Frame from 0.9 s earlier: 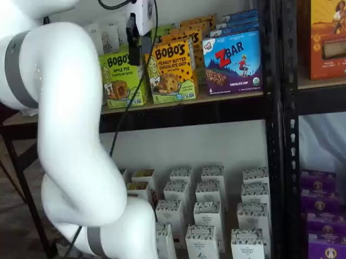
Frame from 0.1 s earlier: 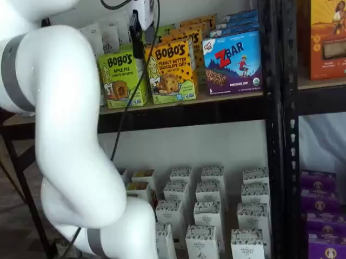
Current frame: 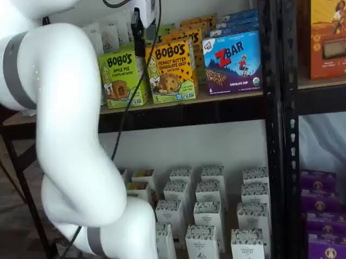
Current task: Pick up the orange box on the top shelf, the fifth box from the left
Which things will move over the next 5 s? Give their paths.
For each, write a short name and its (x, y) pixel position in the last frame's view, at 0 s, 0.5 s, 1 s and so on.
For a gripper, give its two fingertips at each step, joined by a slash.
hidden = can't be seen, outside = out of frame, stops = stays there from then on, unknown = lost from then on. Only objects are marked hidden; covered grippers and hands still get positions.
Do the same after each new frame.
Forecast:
gripper: (142, 54)/(152, 39) (154, 47)/(162, 31) (162, 50)/(169, 34) (166, 55)/(172, 40) (166, 60)/(173, 47) (167, 61)/(173, 50) (166, 63)/(173, 52) (166, 65)/(172, 55) (167, 65)/(171, 58) stops

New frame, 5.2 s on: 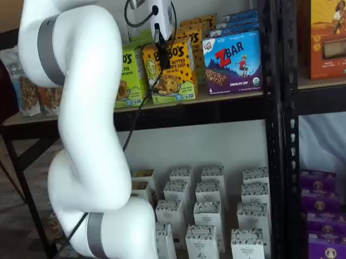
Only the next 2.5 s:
orange Bobo's peanut butter chocolate chip box: (171, 71) (170, 70) (168, 69) (162, 68) (157, 69) (153, 72)
gripper: (167, 64)/(170, 58) (167, 63)/(169, 60) (166, 62)/(168, 58) (160, 59)/(162, 56) (151, 59)/(153, 55) (149, 64)/(151, 60)

